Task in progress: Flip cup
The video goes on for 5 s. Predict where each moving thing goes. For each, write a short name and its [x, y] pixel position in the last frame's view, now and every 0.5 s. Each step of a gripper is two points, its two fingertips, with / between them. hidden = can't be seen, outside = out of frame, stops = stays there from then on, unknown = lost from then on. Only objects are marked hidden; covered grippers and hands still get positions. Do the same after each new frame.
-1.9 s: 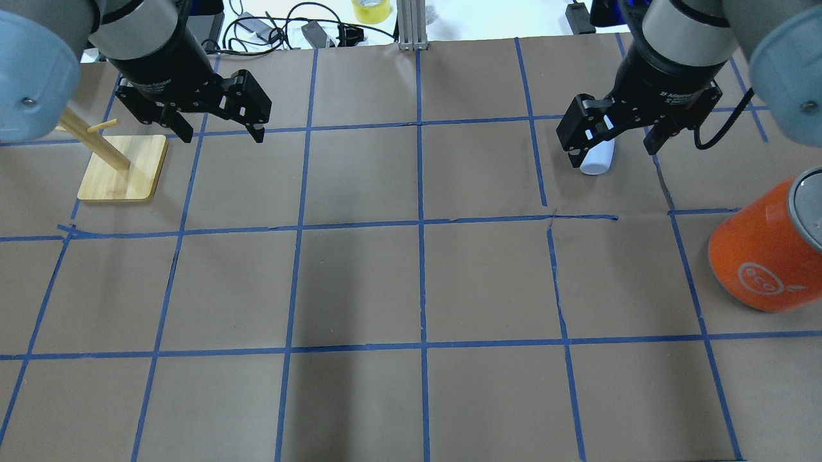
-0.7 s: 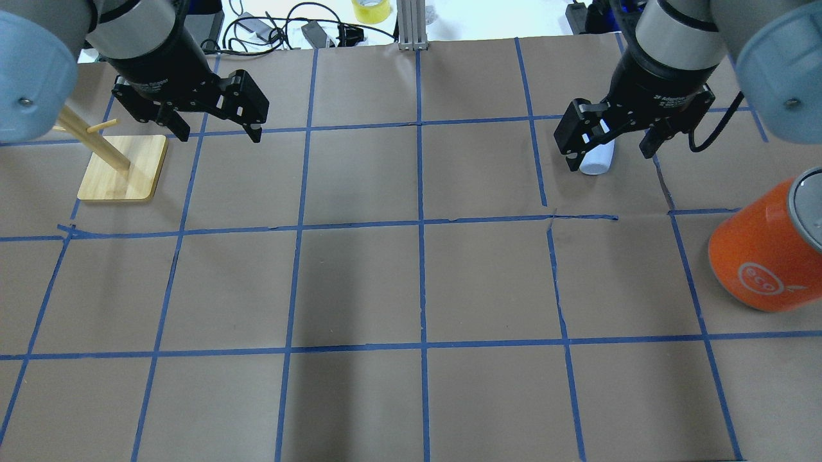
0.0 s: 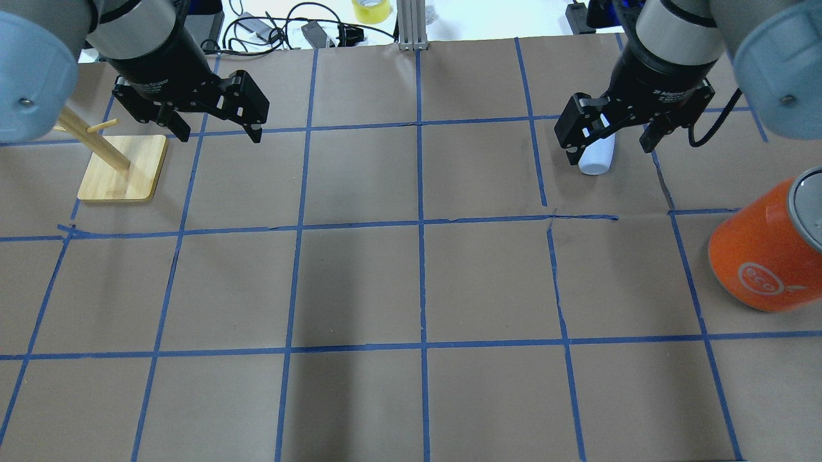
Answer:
pale blue cup: [595, 144] [595, 144] [595, 144] [595, 144] [595, 144] [595, 144] [595, 144] [594, 143] [593, 136] [564, 121] [496, 124]
robot's right gripper: [573, 158]/[641, 147] [590, 131]/[652, 126] [597, 128]/[654, 129] [585, 139]/[636, 141] [584, 155]/[632, 157] [580, 155]/[626, 157] [576, 153]/[620, 156] [576, 152]/[618, 155] [573, 147]/[608, 149] [557, 132]/[589, 123] [489, 144]/[514, 123]

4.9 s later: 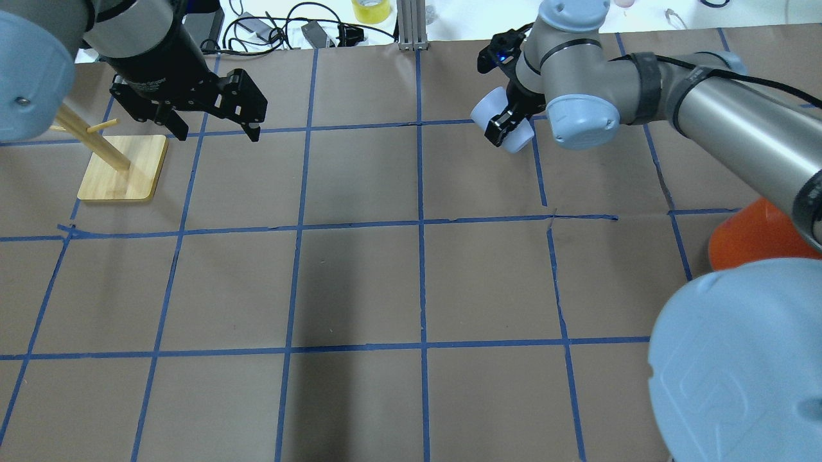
pale blue cup: [502, 121] [456, 146] [410, 171] [389, 183] [375, 193] [370, 200] stops
robot's left gripper: [189, 136]/[254, 136] [188, 136]/[254, 136] [188, 136]/[253, 136] [187, 136]/[253, 136] [188, 136]/[253, 136] [188, 136]/[254, 136] [188, 136]/[254, 136] [189, 136]/[254, 136] [185, 135]/[251, 135] [178, 136]/[242, 135] [224, 148]/[273, 142]
robot's right gripper: [498, 141]/[524, 121] [438, 164]/[458, 138] [411, 191]/[423, 160] [397, 202]/[404, 169] [387, 210]/[391, 176] [380, 216]/[381, 183] [375, 222]/[376, 183] [374, 222]/[375, 179] [379, 210]/[386, 165] [427, 188]/[453, 148] [505, 172]/[557, 154]

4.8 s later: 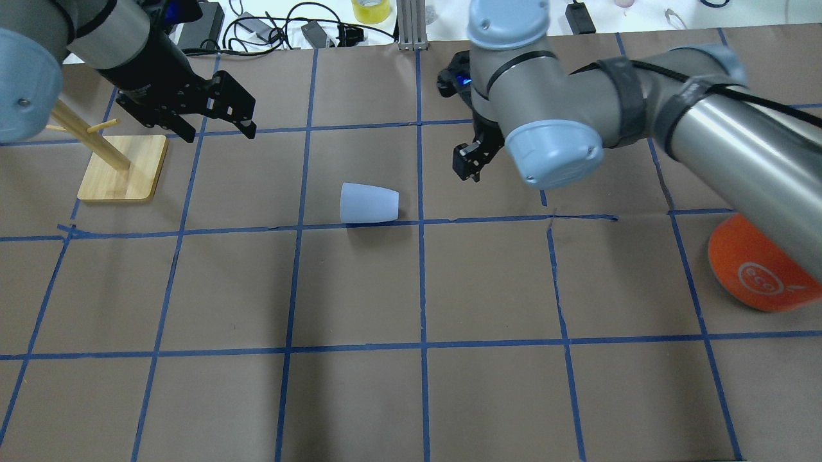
pale blue cup: [369, 203] [369, 203] [369, 203] [369, 203] [369, 203] [369, 203] [370, 202] [371, 200] [370, 188] [328, 168] [283, 156]
robot's left gripper: [195, 138]/[251, 134] [272, 166]/[312, 156] [320, 181]/[350, 165] [339, 184]/[364, 166] [343, 194]/[367, 175] [348, 204]/[371, 183] [351, 199]/[371, 177] [363, 185]/[369, 179] [365, 169]/[367, 167] [336, 146]/[338, 144] [276, 141]/[278, 141]
robot's right gripper: [474, 177]/[517, 148] [526, 168]/[586, 161] [541, 172]/[610, 171] [551, 162]/[619, 167] [576, 153]/[641, 167] [561, 166]/[629, 177] [564, 167]/[632, 172] [579, 150]/[647, 155] [580, 152]/[647, 157] [554, 162]/[620, 163] [550, 160]/[616, 161]

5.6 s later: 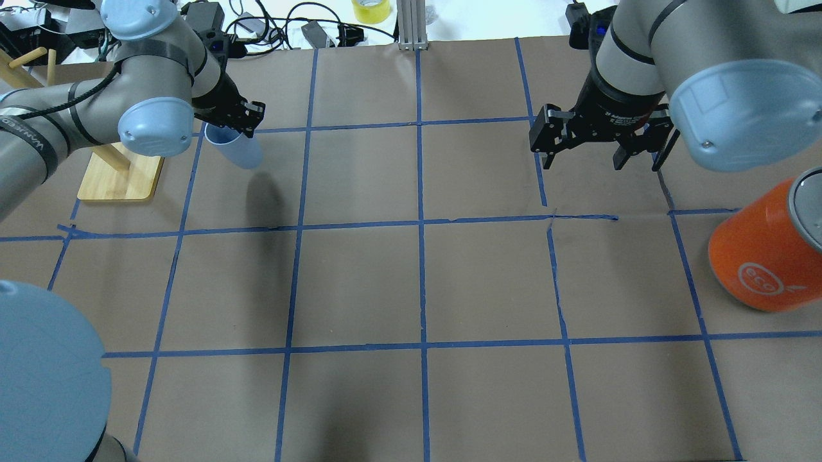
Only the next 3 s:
robot's left gripper: [248, 133]/[250, 133] [250, 140]/[253, 140] [248, 142]/[258, 143] [240, 135]/[273, 138] [217, 124]/[263, 131] [174, 124]/[239, 132] [159, 121]/[226, 123]

